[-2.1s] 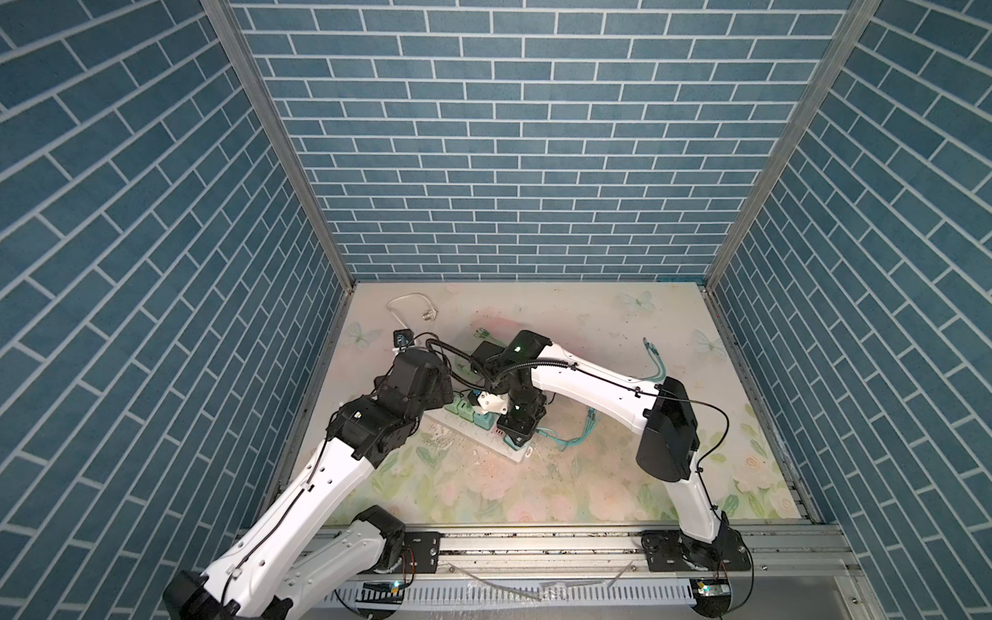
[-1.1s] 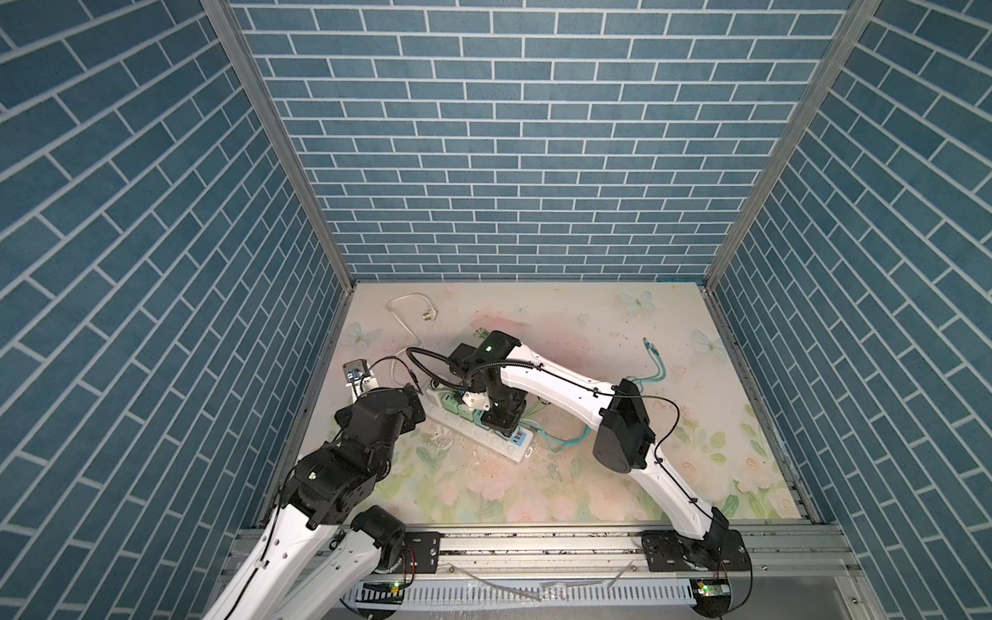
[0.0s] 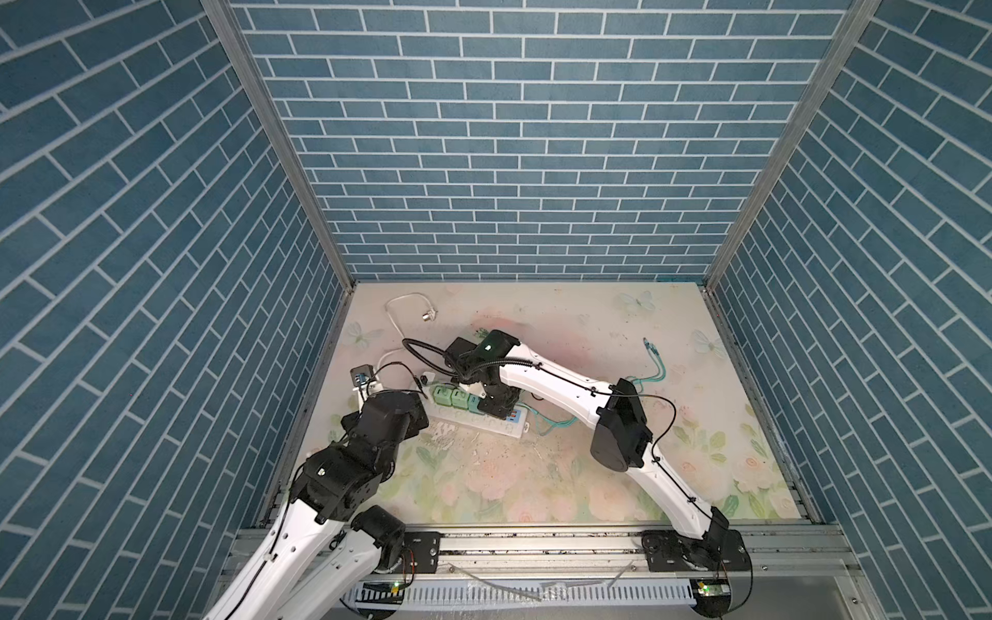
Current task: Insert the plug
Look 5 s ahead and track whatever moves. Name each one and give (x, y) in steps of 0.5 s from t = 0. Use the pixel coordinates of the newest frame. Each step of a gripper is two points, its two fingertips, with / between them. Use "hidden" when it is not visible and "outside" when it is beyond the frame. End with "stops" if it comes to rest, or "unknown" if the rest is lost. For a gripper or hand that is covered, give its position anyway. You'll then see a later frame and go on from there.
white power strip: (470, 411) (470, 414) (469, 414) (465, 412) (453, 403) (443, 395) (436, 391) stops
robot's left gripper: (371, 410)/(414, 395) (374, 412)/(417, 399) (376, 410)/(418, 397) (383, 413)/(423, 400) (389, 414)/(427, 401) stops
robot's right gripper: (503, 412)/(507, 402) (503, 422)/(507, 412) (504, 422)/(507, 412) (502, 421)/(506, 410) (486, 412)/(490, 402) (475, 405)/(478, 395) stops

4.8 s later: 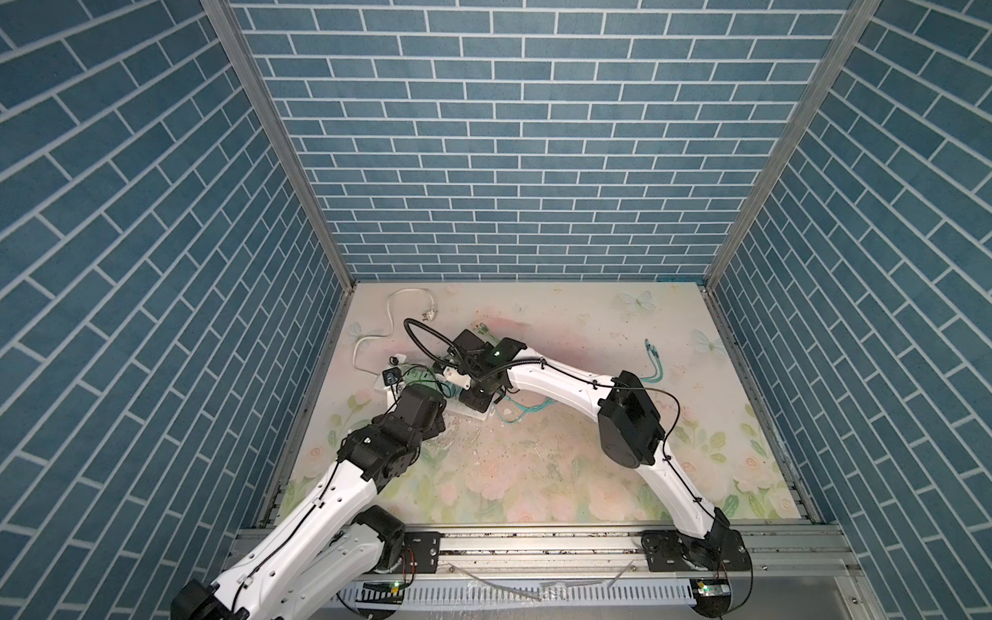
white power strip: (436, 391) (432, 392) (430, 392) (427, 391) (425, 391) (425, 391) (425, 391) (425, 391) (445, 401) (459, 409) (459, 411)
robot's left gripper: (395, 419)/(431, 407) (395, 419)/(431, 407) (397, 419)/(433, 407) (396, 421)/(431, 409) (370, 402)/(400, 384) (352, 375)/(368, 361) (357, 359)/(369, 349) (373, 365)/(383, 358) (390, 371)/(399, 365) (408, 378)/(418, 372) (408, 374)/(418, 368)
robot's right gripper: (468, 404)/(473, 394) (467, 402)/(471, 394) (457, 401)/(461, 393) (460, 403)/(464, 395) (461, 403)/(465, 394) (461, 402)/(465, 394) (461, 401)/(465, 393) (463, 401)/(468, 393) (476, 408)/(480, 400) (494, 420)/(498, 411) (493, 421)/(497, 412)

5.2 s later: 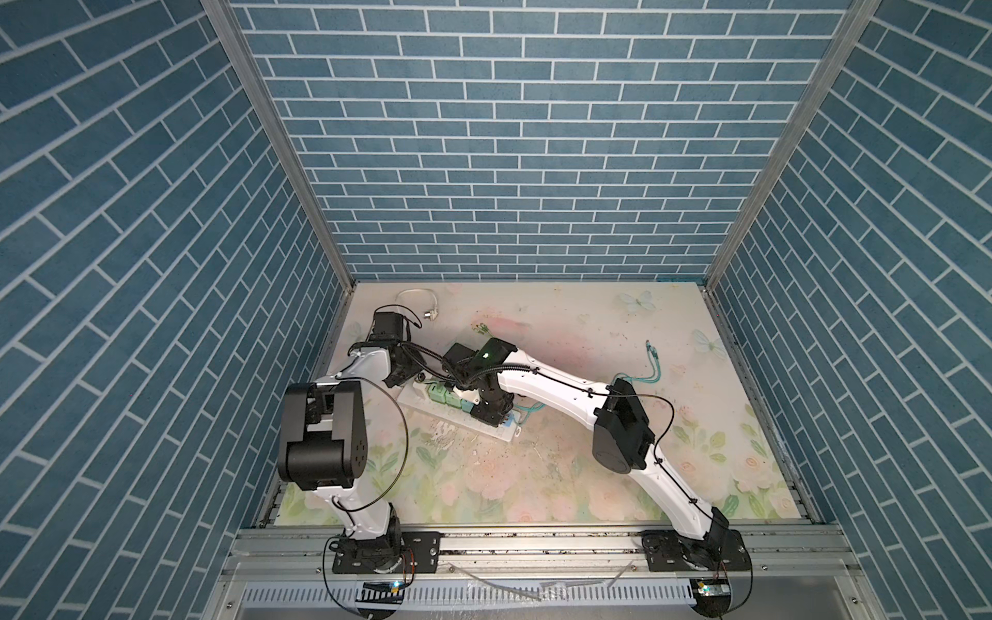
robot's left gripper: (409, 373)/(419, 366) (407, 374)/(418, 367) (407, 377)/(418, 370) (408, 376)/(419, 369) (407, 377)/(419, 368) (406, 377)/(419, 368) (406, 377)/(419, 368) (404, 379)/(417, 370) (400, 381)/(419, 369) (379, 382)/(406, 364) (366, 383)/(397, 364)

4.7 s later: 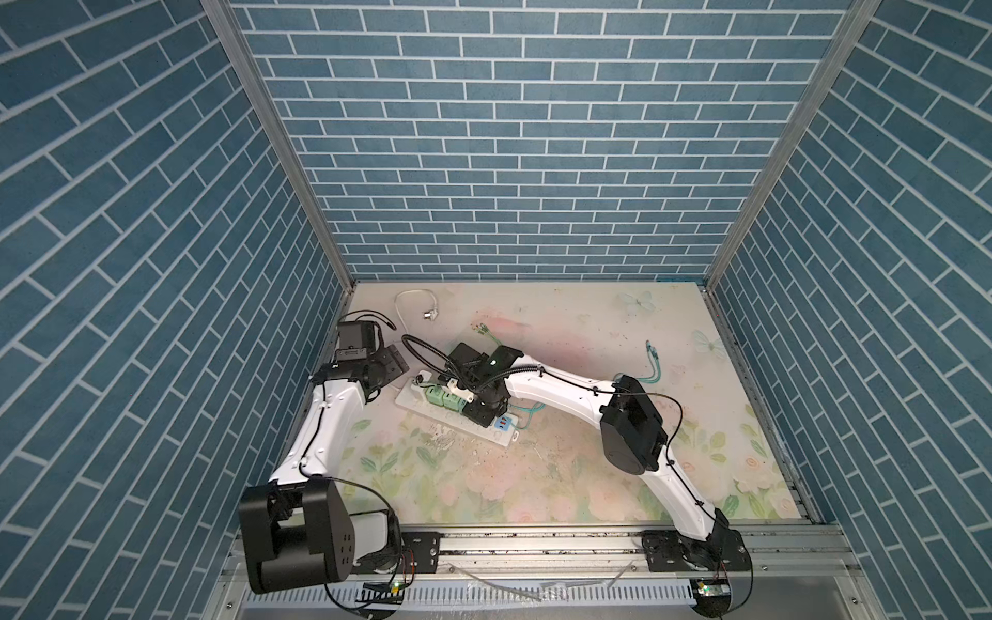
robot's left gripper: (370, 381)/(399, 362) (365, 383)/(395, 363) (364, 384)/(395, 364) (364, 385)/(395, 365) (365, 385)/(396, 365) (365, 386)/(397, 366) (365, 389)/(398, 369) (357, 387)/(395, 367) (331, 374)/(372, 350) (345, 391)/(384, 371) (360, 378)/(398, 366)
robot's right gripper: (475, 420)/(482, 410) (473, 423)/(482, 407) (482, 420)/(491, 405) (481, 416)/(486, 408) (479, 419)/(483, 411) (469, 420)/(475, 410) (470, 425)/(482, 403) (475, 407)/(497, 375) (531, 343)/(565, 327) (628, 326)/(669, 327) (672, 361)/(713, 368)

